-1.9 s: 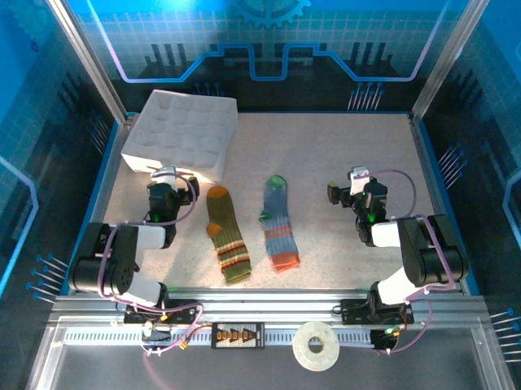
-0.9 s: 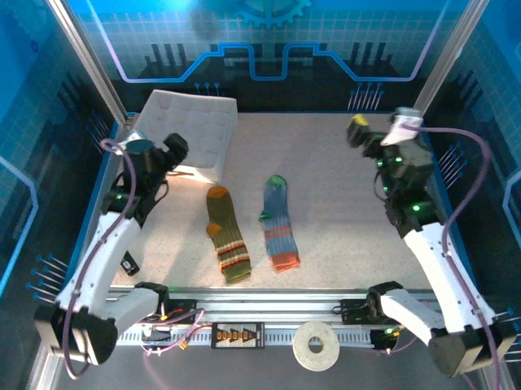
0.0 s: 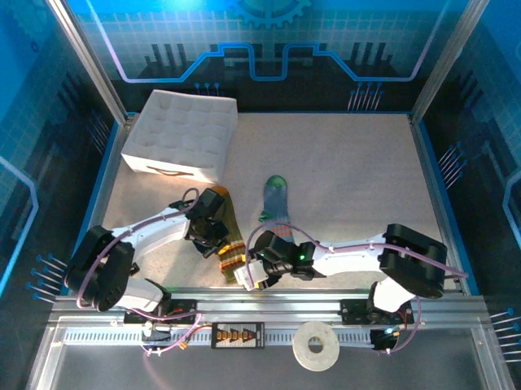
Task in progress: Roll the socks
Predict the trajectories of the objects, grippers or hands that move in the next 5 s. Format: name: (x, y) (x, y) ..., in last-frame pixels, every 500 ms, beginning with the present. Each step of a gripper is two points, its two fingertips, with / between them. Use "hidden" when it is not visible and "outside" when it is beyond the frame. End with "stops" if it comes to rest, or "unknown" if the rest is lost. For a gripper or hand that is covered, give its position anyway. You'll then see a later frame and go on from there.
olive green striped sock: (226, 235) (226, 235) (227, 231) (226, 229) (225, 227) (225, 224) (225, 222) stops
robot's left gripper: (225, 246)/(225, 246) (226, 247)/(226, 247) (226, 247)/(227, 247) (214, 240)/(217, 238) (211, 248)/(213, 245) (218, 257)/(220, 255) (223, 255)/(224, 254) (223, 255)/(224, 255) (223, 252)/(223, 252) (222, 251)/(222, 251) (218, 249)/(221, 247)
robot's right gripper: (251, 278)/(245, 259) (243, 273)/(240, 264) (235, 267)/(235, 266) (236, 264)/(235, 264) (234, 264)/(235, 263) (233, 263)/(233, 262) (233, 259)/(233, 259) (232, 260)/(232, 259) (235, 257)/(238, 246) (240, 265)/(237, 253) (231, 252)/(231, 252)

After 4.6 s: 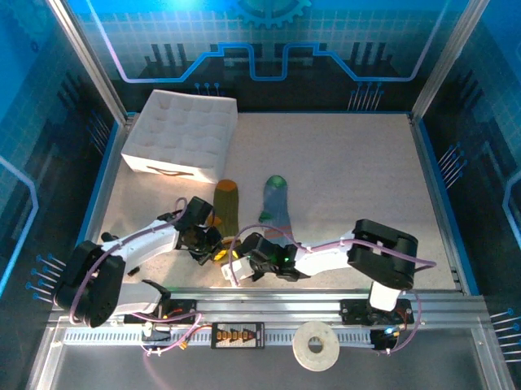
robot's left gripper: (222, 250)/(222, 250) (213, 248)/(220, 242) (200, 261)/(206, 248) (209, 265)/(212, 252) (213, 254)/(214, 253) (213, 255)/(214, 253) (214, 255)/(214, 253) (207, 263)/(211, 251) (200, 259)/(206, 245) (204, 257)/(209, 245) (208, 250)/(211, 243)
robot's right gripper: (238, 263)/(235, 252) (230, 253)/(230, 252) (227, 258)/(227, 257) (224, 259)/(224, 258) (225, 260)/(225, 259) (230, 265)/(232, 251) (226, 258)/(227, 254) (226, 254)/(226, 253) (223, 251)/(223, 251) (223, 250)/(223, 250) (223, 250)/(226, 247)

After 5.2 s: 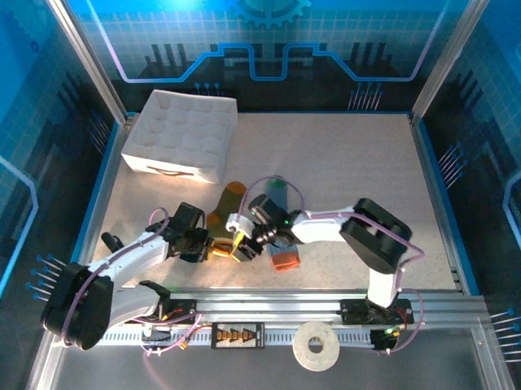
olive green striped sock: (224, 220) (222, 220) (221, 219) (220, 220) (219, 220) (218, 221) (218, 222) (216, 222) (212, 223) stops
robot's left gripper: (208, 249)/(210, 244) (208, 249)/(210, 245) (204, 253)/(208, 243) (196, 256)/(202, 239) (200, 253)/(206, 236) (204, 248)/(204, 247) (205, 250)/(206, 248) (205, 250)/(206, 248) (191, 260)/(198, 238) (194, 256)/(199, 238) (200, 249)/(200, 249)
robot's right gripper: (232, 254)/(236, 244) (226, 259)/(224, 246) (220, 248)/(220, 247) (217, 249)/(217, 248) (217, 247)/(217, 247) (220, 251)/(222, 247) (219, 260)/(219, 243) (217, 250)/(217, 248) stops

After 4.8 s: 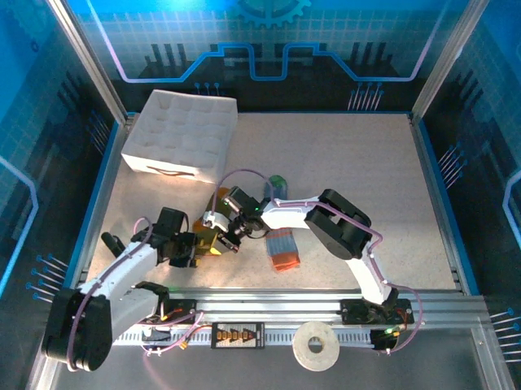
robot's left gripper: (197, 255)/(200, 243) (202, 254)/(202, 253) (201, 256)/(202, 255) (189, 266)/(196, 245) (189, 254)/(194, 238) (193, 252)/(196, 242) (194, 250)/(196, 243) (194, 250)/(197, 243) (192, 252)/(198, 240) (187, 250)/(195, 232) (192, 250)/(198, 235)
robot's right gripper: (212, 249)/(212, 249) (222, 264)/(222, 247) (215, 259)/(214, 251) (212, 253)/(212, 251) (209, 250)/(209, 249) (208, 248)/(209, 247) (217, 255)/(220, 244) (208, 257)/(207, 240) (209, 246)/(209, 246) (213, 245)/(213, 245) (213, 243)/(213, 242)

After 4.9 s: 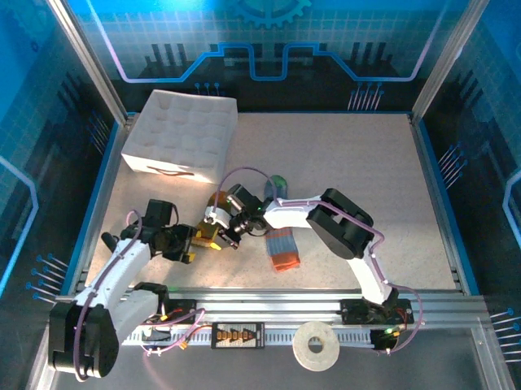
robot's left gripper: (192, 250)/(197, 234) (196, 246)/(201, 234) (200, 246)/(205, 236) (201, 243)/(206, 234) (201, 242)/(207, 233) (193, 245)/(202, 227) (193, 235)/(200, 217) (196, 234)/(202, 219) (201, 233)/(206, 224) (205, 241)/(208, 236) (207, 248)/(210, 243)
robot's right gripper: (213, 243)/(213, 243) (214, 242)/(214, 242) (216, 245)/(218, 239) (216, 253)/(217, 236) (213, 242)/(213, 236) (212, 236)/(212, 235) (213, 232)/(213, 231) (214, 229)/(214, 228) (215, 229)/(215, 228) (225, 247)/(228, 234) (218, 254)/(222, 239)

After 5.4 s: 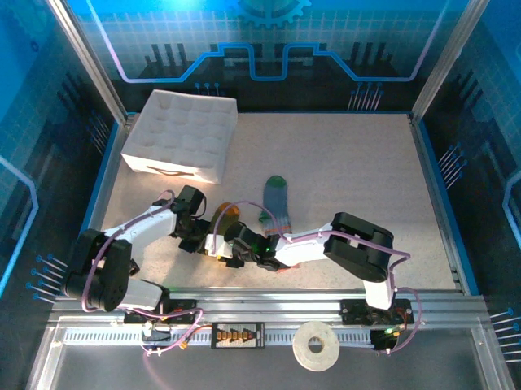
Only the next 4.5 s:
robot's left gripper: (207, 248)/(210, 243) (201, 253)/(210, 237) (200, 245)/(211, 228) (207, 241)/(215, 229) (214, 242)/(219, 234) (214, 245)/(219, 237) (213, 245)/(219, 237) (202, 248)/(215, 226) (206, 243)/(216, 223) (214, 234)/(219, 225)
robot's right gripper: (219, 250)/(221, 242) (221, 245)/(222, 243) (224, 239)/(225, 237) (225, 236)/(225, 236) (230, 241)/(235, 234) (226, 250)/(230, 235) (224, 246)/(226, 239) (228, 240)/(229, 237) (228, 233)/(229, 231) (229, 233)/(231, 230)

